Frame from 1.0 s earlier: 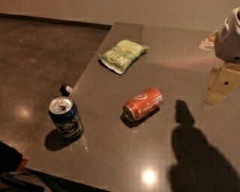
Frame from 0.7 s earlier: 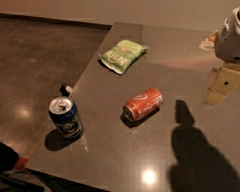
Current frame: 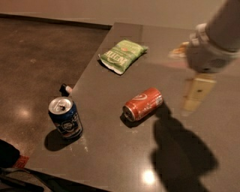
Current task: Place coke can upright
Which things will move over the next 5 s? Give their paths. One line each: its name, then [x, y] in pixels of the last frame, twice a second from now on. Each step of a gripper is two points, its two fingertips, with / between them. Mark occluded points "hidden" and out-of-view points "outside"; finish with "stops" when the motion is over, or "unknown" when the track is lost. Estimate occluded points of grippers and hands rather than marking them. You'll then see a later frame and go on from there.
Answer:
red coke can: [143, 104] [143, 104] [143, 104] [143, 104] [143, 104] [142, 104] [145, 99] [152, 89] [157, 79] [160, 74] [162, 72]
robot gripper: [186, 113]/[170, 56] [169, 116]/[148, 63] [158, 118]/[131, 71] [157, 120]/[129, 77] [157, 123]/[127, 84] [148, 117]/[130, 94] [148, 109]/[136, 90] [152, 99]/[143, 81] [155, 87]/[152, 69] [156, 81]/[157, 65] [157, 77]/[161, 63]

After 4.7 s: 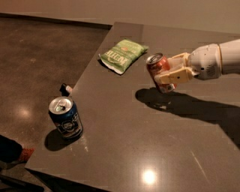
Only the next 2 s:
red coke can: [161, 73] [163, 72] [164, 73] [165, 76] [166, 79]
robot gripper: [156, 79]/[159, 64] [158, 76]/[162, 63] [158, 78]/[164, 65] [159, 80]/[166, 68] [159, 83]/[167, 71]

